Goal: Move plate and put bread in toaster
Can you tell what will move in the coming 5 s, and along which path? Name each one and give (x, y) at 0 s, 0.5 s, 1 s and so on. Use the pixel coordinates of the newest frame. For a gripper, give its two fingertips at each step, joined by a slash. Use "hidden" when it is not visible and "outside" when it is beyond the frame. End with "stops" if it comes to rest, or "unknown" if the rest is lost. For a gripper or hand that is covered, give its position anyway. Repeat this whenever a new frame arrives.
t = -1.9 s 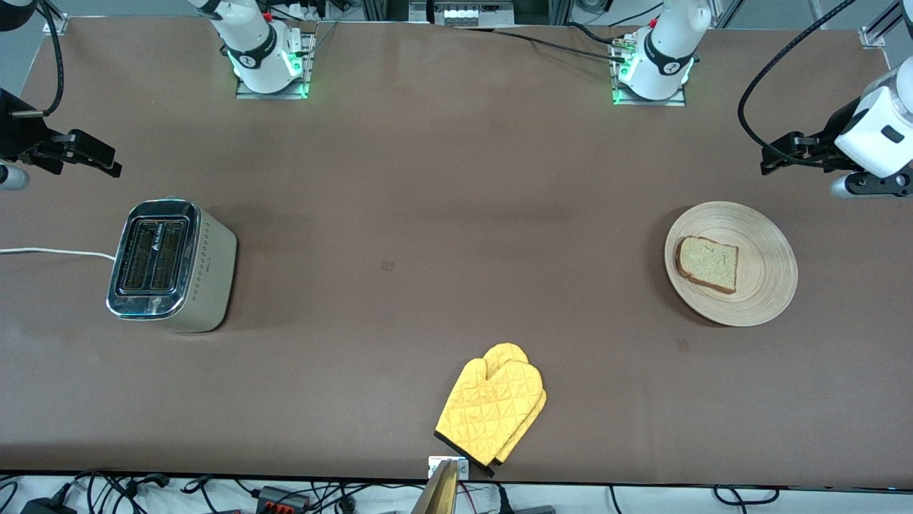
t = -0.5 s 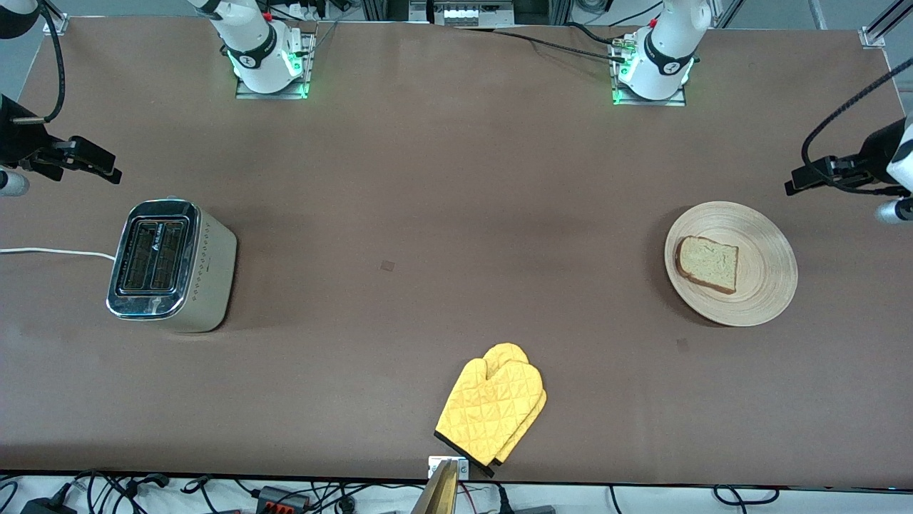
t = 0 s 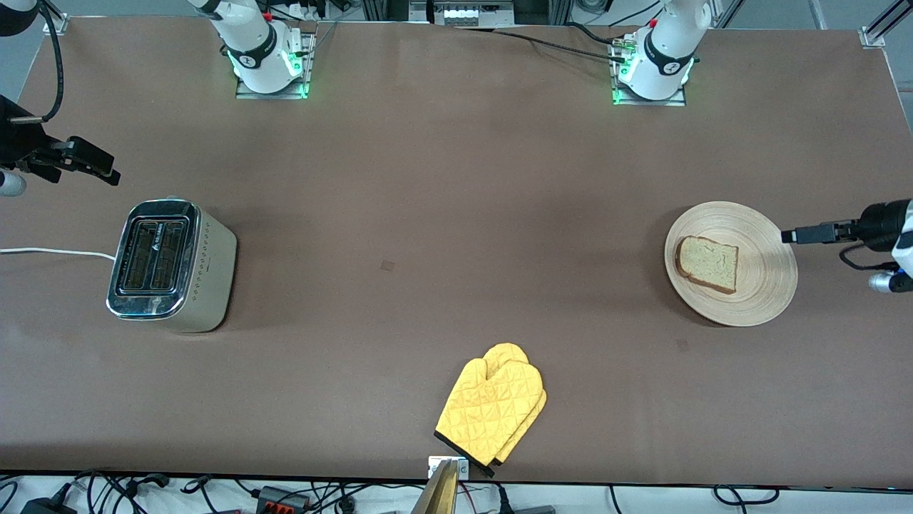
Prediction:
round wooden plate: (730, 263) (730, 263) (730, 263) (730, 263) (729, 263) (719, 265) (709, 267) (692, 268) (644, 279) (571, 298) (505, 297)
slice of bread: (708, 264) (708, 264) (708, 264) (708, 264) (706, 265) (696, 267) (685, 270) (669, 271) (622, 280) (549, 298) (483, 298)
robot's left gripper: (785, 235)/(824, 231) (806, 237)/(831, 235) (807, 235)/(828, 236) (781, 231)/(801, 231) (770, 235)/(784, 234) (767, 241)/(777, 241) (763, 240)/(764, 240) (736, 241)/(736, 242) (692, 250)/(692, 251) (628, 280)/(629, 280) (537, 270)/(540, 270)
robot's right gripper: (61, 178)/(115, 181) (74, 185)/(127, 187) (76, 188)/(129, 189) (76, 188)/(129, 190) (78, 189)/(131, 191) (80, 192)/(133, 194) (66, 194)/(121, 196) (52, 195)/(108, 198) (61, 205)/(116, 207) (62, 214)/(117, 217) (56, 212)/(109, 216)

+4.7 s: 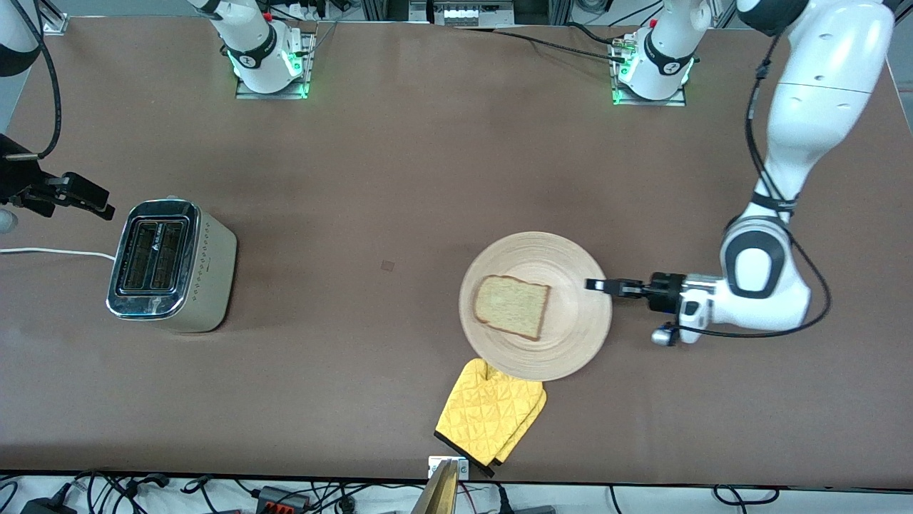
round wooden plate: (535, 306) (481, 289) (427, 273) (397, 269) (394, 279) stops
slice of bread: (512, 307) (459, 291) (407, 274) (377, 271) (375, 282) stops
robot's left gripper: (586, 282)/(588, 282) (507, 263)/(509, 263) (456, 246)/(459, 247) (447, 250)/(450, 251) (437, 258)/(443, 258) (456, 266)/(477, 268) (536, 267)/(559, 275) (644, 268)/(672, 278) (751, 245)/(791, 256) (813, 226)/(864, 239) (841, 204)/(904, 209)
robot's right gripper: (55, 212)/(109, 215) (56, 213)/(108, 216) (61, 210)/(113, 213) (64, 209)/(116, 212) (70, 211)/(121, 214) (71, 210)/(123, 213) (98, 215)/(147, 217) (216, 251)/(260, 256) (299, 276)/(332, 279) (327, 277)/(354, 282) (339, 276)/(362, 281)

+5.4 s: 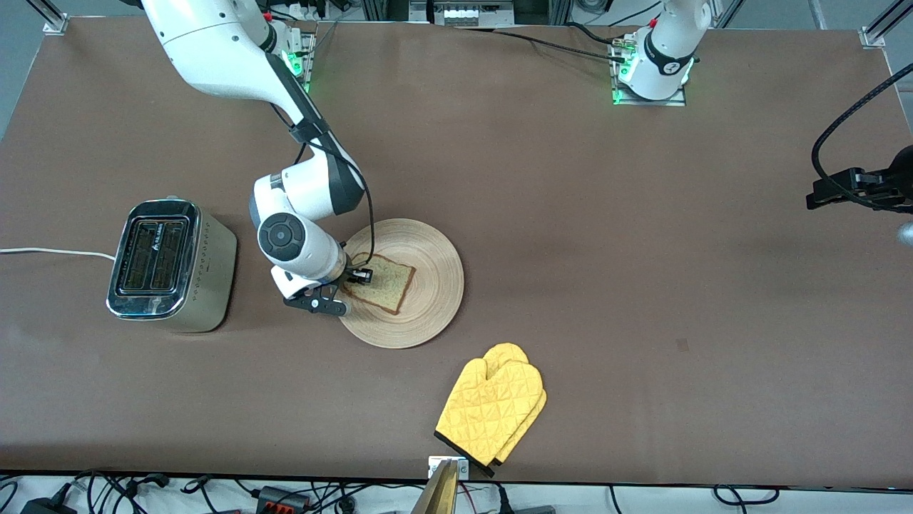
slice of bread: (379, 283) (380, 283) (383, 284) (386, 286) (380, 281) (321, 262) (192, 239) (133, 227) (146, 239) (132, 245) (142, 250)
robot's left gripper: (810, 204)/(872, 205) (801, 189)/(862, 188) (806, 179)/(864, 177) (806, 180)/(865, 177) (801, 178)/(861, 176) (801, 174)/(860, 172) stops
robot's right gripper: (340, 276)/(362, 280) (342, 277)/(361, 281) (345, 278)/(360, 281) (353, 279)/(354, 279) (355, 283)/(356, 283) (296, 238)/(298, 238) (153, 228)/(155, 228) (83, 220)/(86, 220) (105, 236)/(107, 235) (88, 236)/(91, 236) (93, 237)/(95, 237)

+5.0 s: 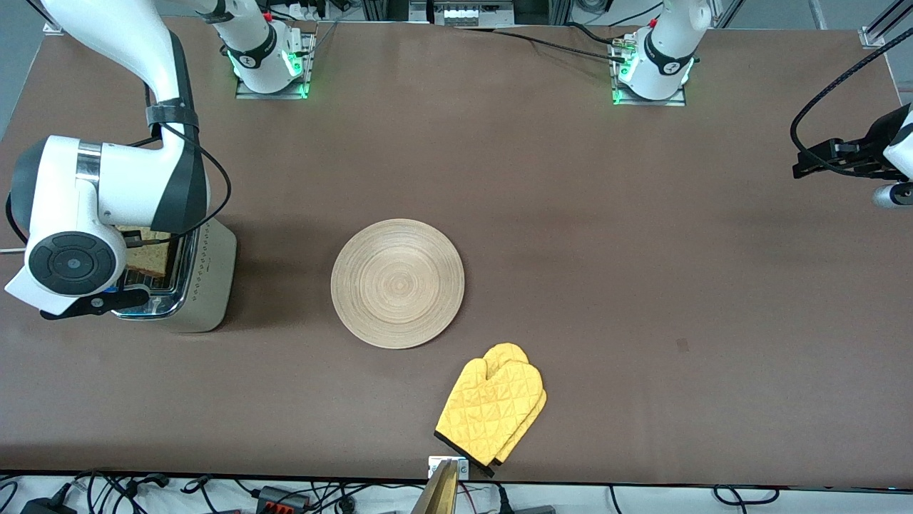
slice of bread: (143, 250) (154, 251) (157, 254) stops
robot's right gripper: (93, 238)/(95, 237) (105, 238)/(108, 238) (108, 241)/(110, 240) (121, 238)/(124, 238) (110, 253)/(112, 253) (110, 256)/(122, 255) (98, 256)/(153, 255) (79, 240)/(136, 242) (74, 243)/(132, 245) (52, 245)/(106, 248) (45, 225)/(101, 229)

